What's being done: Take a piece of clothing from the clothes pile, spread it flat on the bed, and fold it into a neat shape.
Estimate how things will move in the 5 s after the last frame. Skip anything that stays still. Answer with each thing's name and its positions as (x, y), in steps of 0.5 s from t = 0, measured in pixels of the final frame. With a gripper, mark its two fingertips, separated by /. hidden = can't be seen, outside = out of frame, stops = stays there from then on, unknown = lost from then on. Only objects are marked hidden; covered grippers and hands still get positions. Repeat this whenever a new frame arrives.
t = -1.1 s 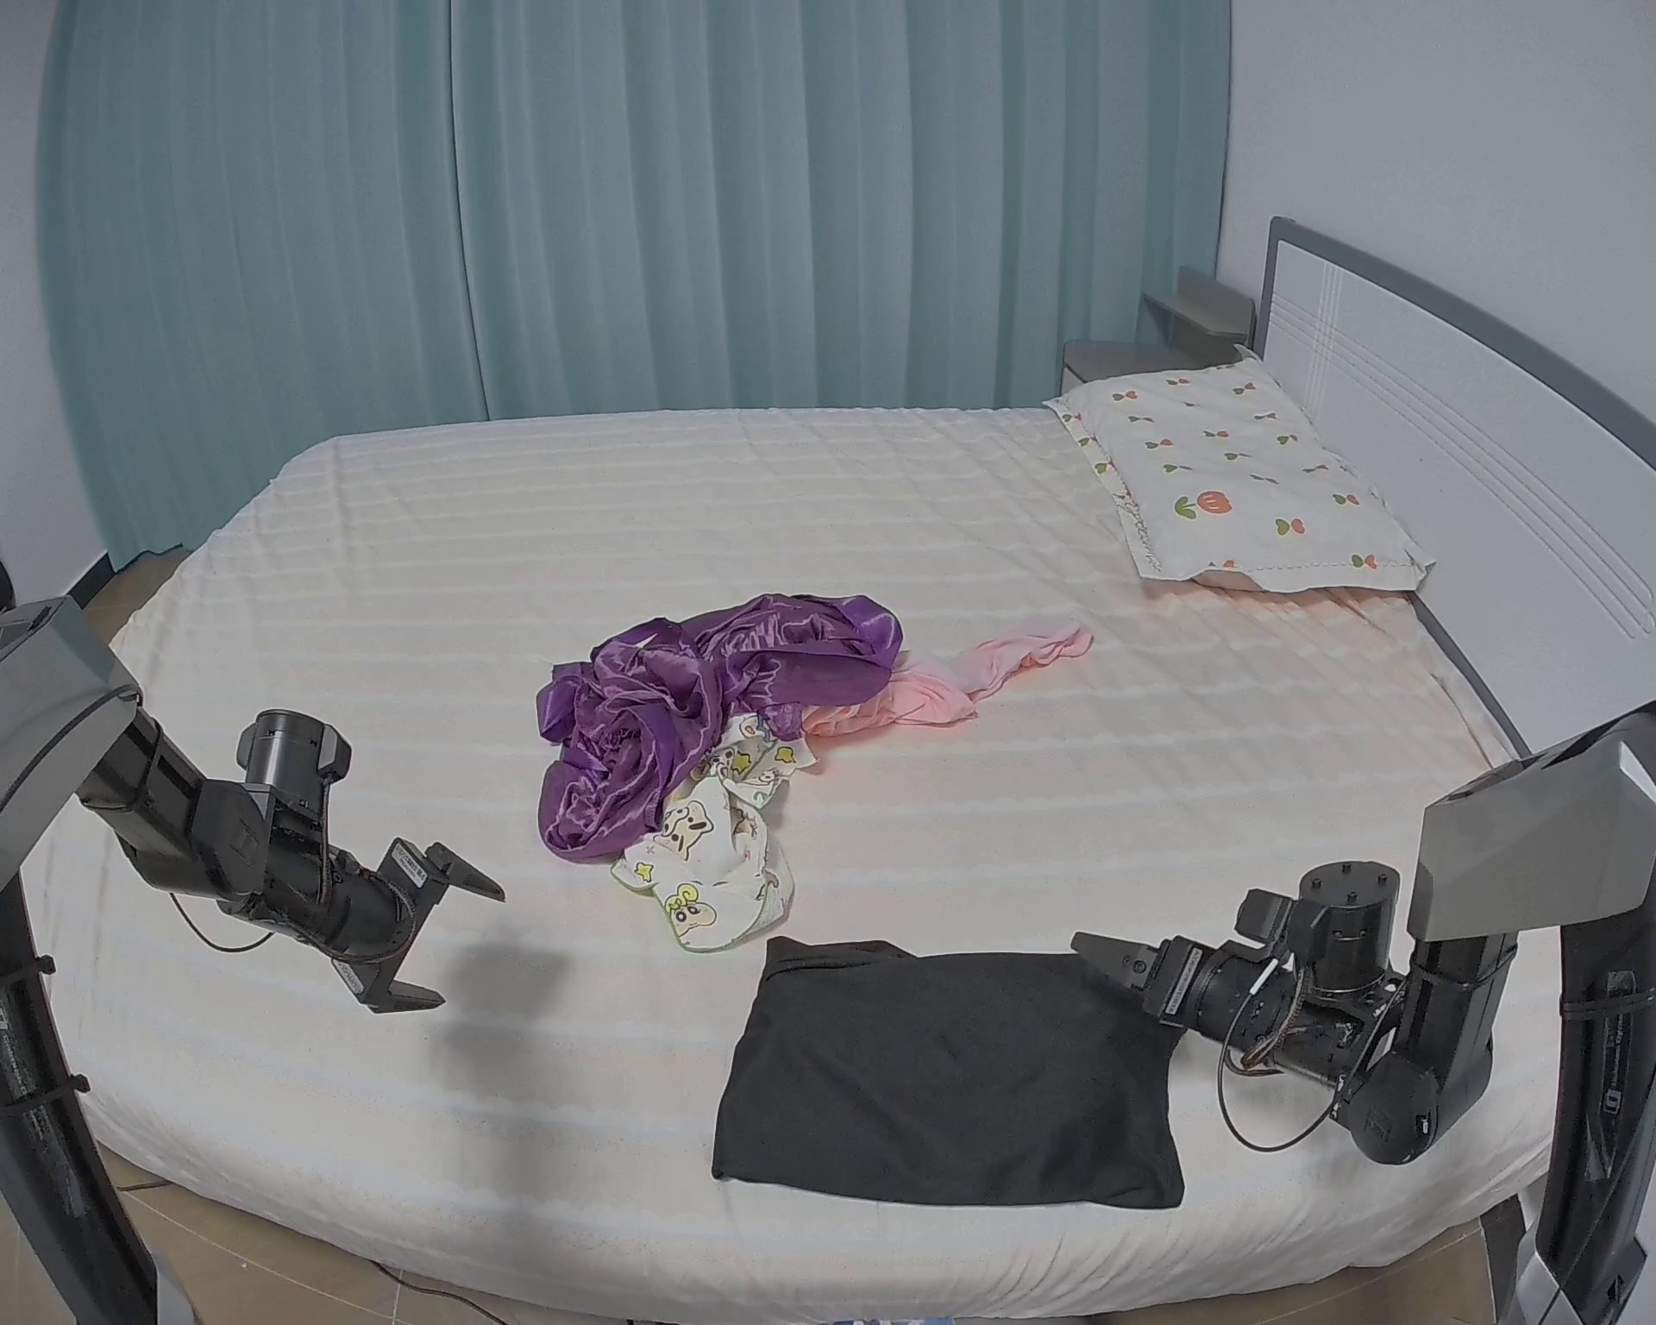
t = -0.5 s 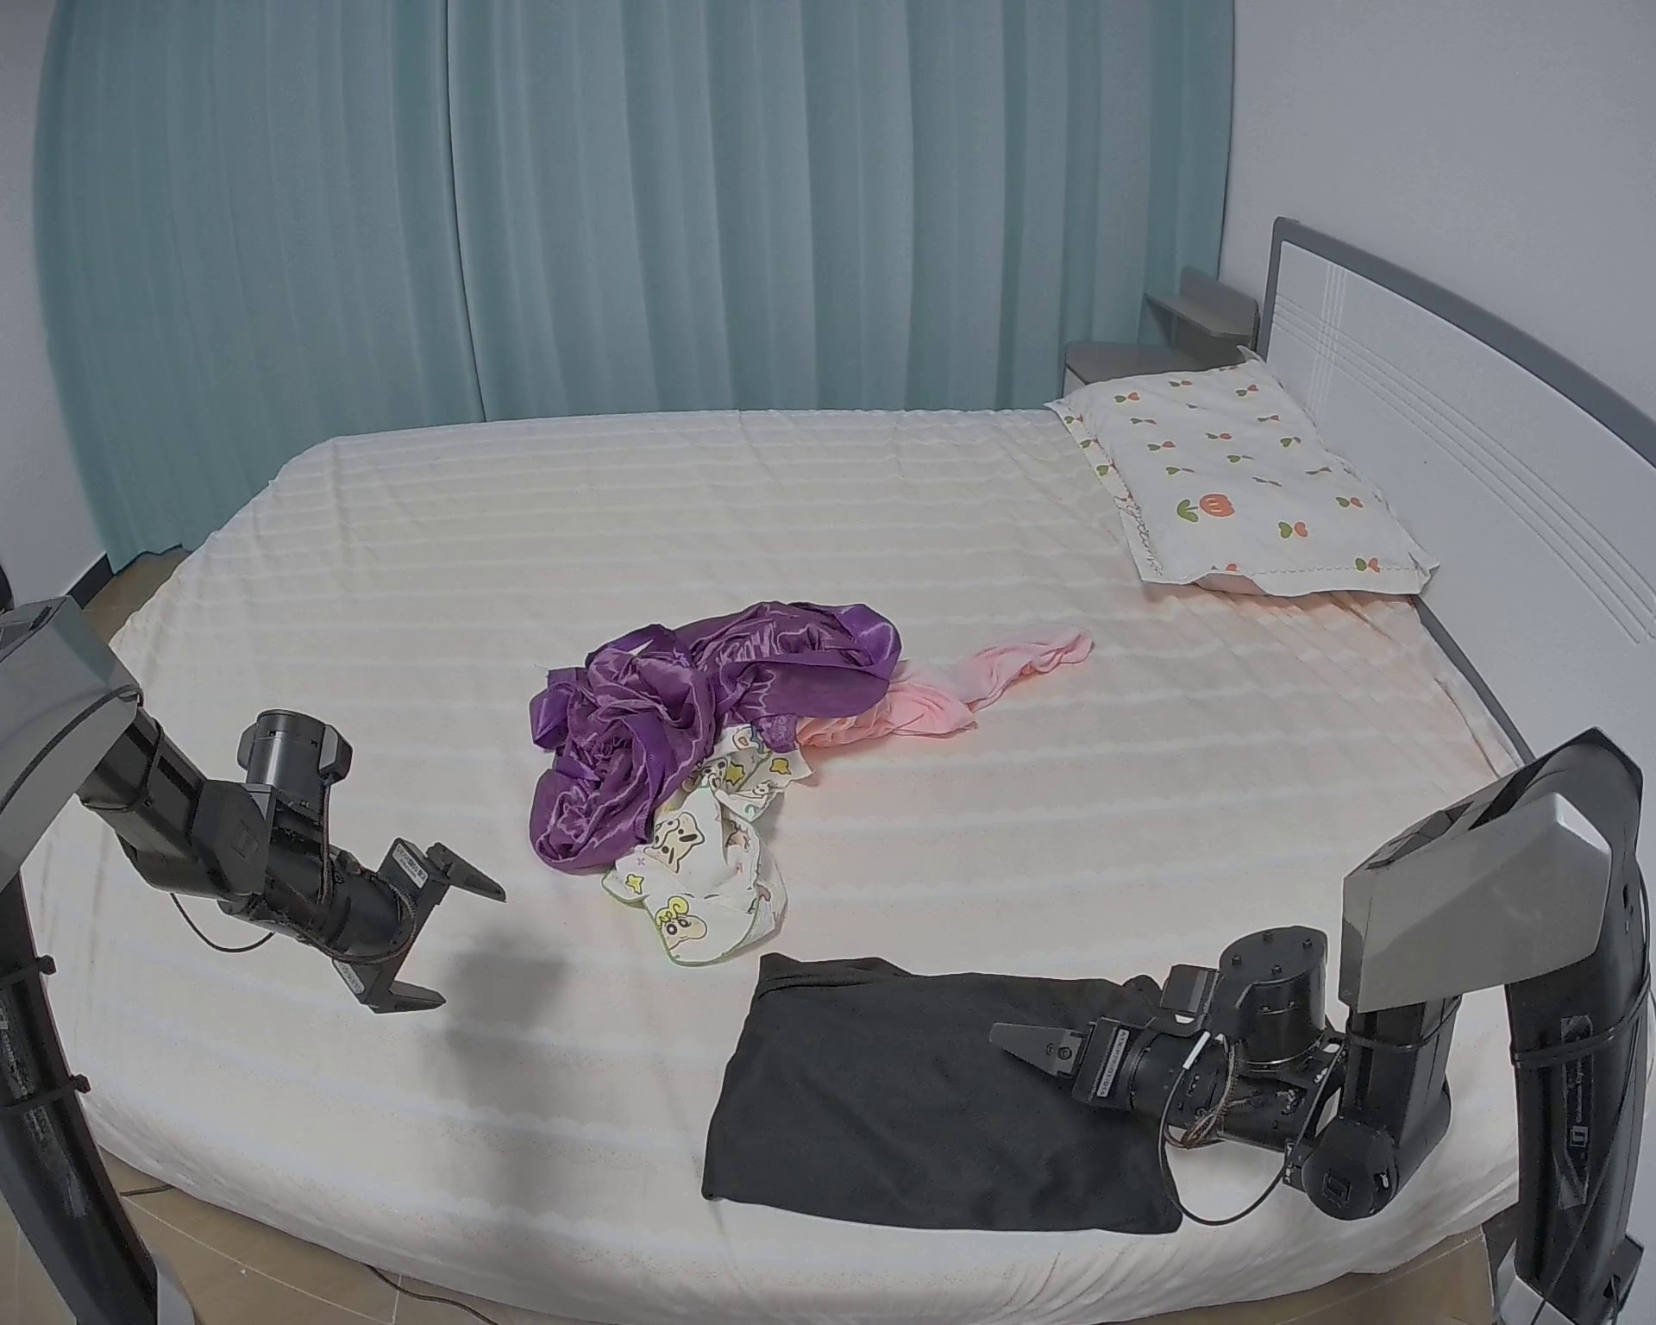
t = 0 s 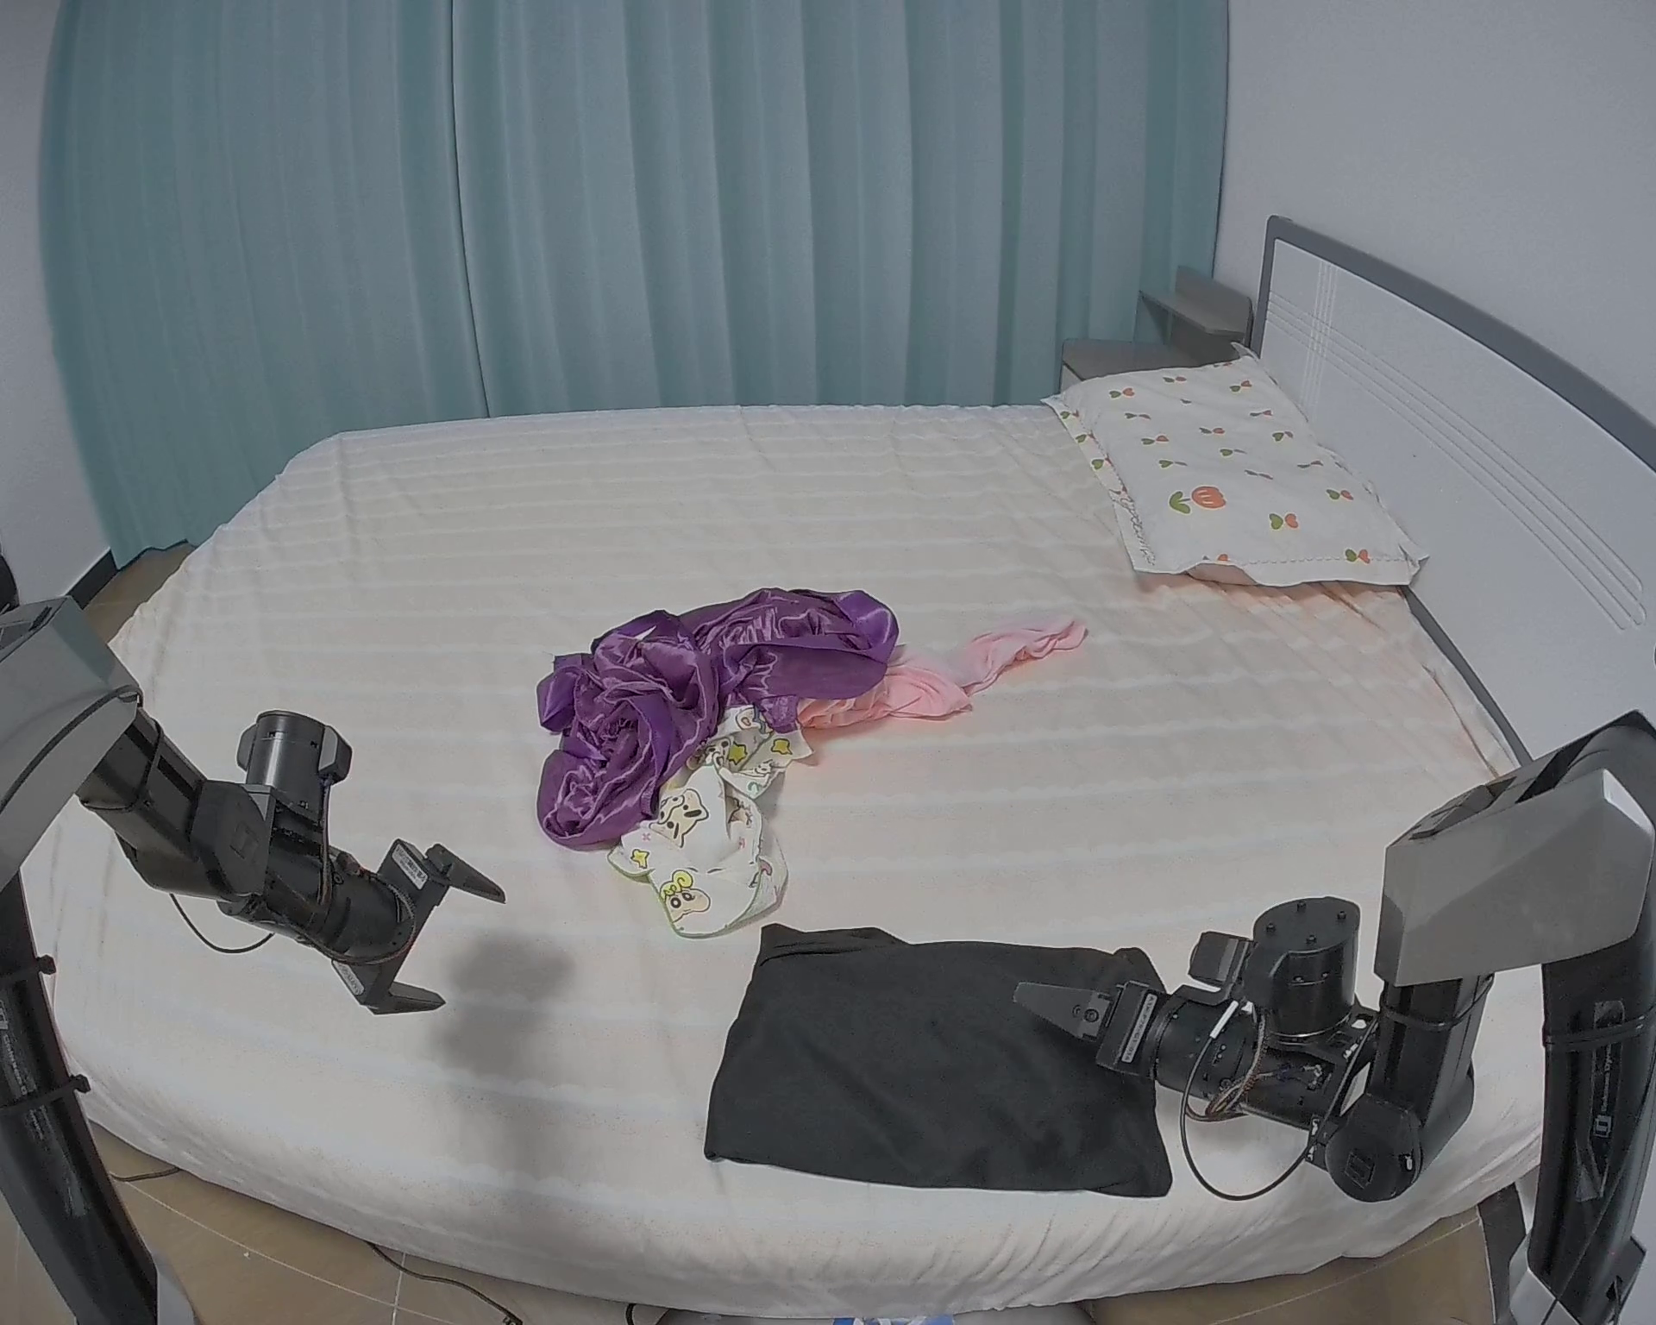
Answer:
robot's left gripper: (443, 996)/(501, 896) (442, 998)/(500, 898) (385, 904)/(451, 793) (259, 810)/(334, 693) (26, 813)/(84, 728) (19, 957)/(87, 951) (37, 1044)/(126, 1082) (69, 1098)/(175, 1148) (80, 1104)/(199, 1170) stops
robot's right gripper: (1029, 978)/(1108, 1005) (1081, 929)/(1156, 961) (1241, 853)/(1315, 878) (1435, 912)/(1508, 905) (1629, 960)/outside (1609, 1095)/outside (1549, 1159)/(1651, 1068) (1536, 1165)/(1639, 1078) (1569, 1116)/outside (1550, 1128)/(1653, 1051) (1547, 1131)/(1649, 1053)

